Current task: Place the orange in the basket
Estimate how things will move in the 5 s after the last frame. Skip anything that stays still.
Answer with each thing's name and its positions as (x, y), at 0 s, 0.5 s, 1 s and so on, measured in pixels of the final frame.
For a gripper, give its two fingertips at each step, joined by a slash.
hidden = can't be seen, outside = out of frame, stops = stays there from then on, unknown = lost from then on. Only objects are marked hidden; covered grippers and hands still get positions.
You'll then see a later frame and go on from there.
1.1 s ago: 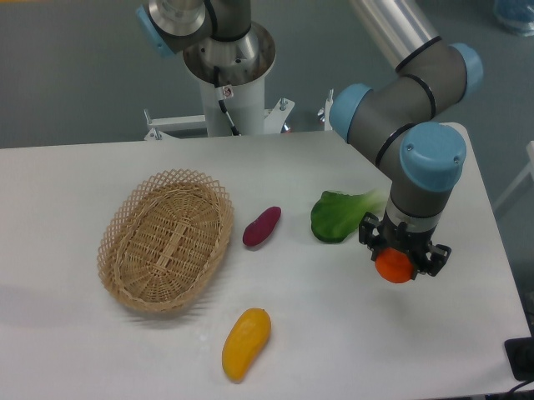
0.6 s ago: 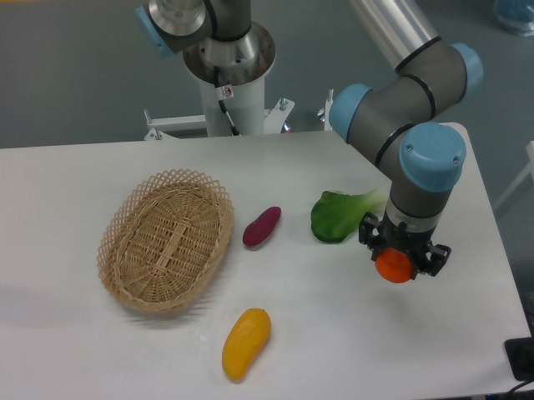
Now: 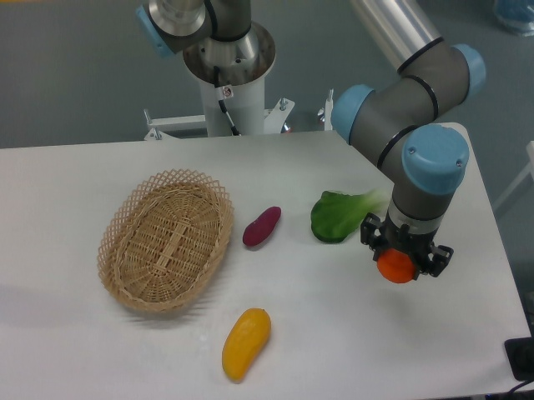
orange: (396, 265) (375, 267) (314, 270) (250, 264) (204, 251) (183, 251) (167, 253) (172, 246) (201, 220) (204, 217) (204, 217)
gripper: (413, 274)/(381, 259) (401, 276)/(371, 260) (337, 281)/(308, 265) (239, 268)/(214, 249) (209, 258)/(187, 239) (194, 259)/(170, 240) (176, 263)/(150, 244) (176, 266)/(144, 243) (177, 274)/(140, 249) (244, 282)/(199, 263) (315, 267)/(270, 247)

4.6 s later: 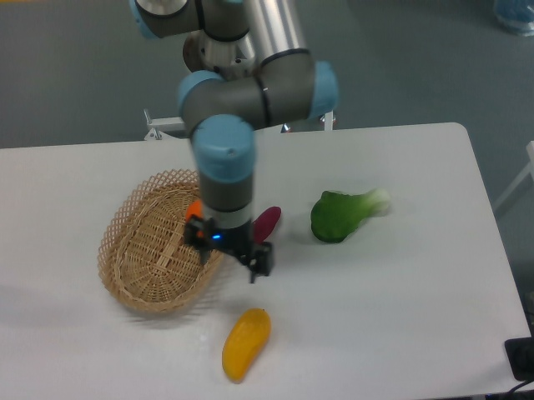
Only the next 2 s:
gripper: (256, 278)/(209, 261) (319, 266)/(275, 245) (341, 265)/(299, 242) (376, 267)/(332, 245) (371, 263)/(328, 241)

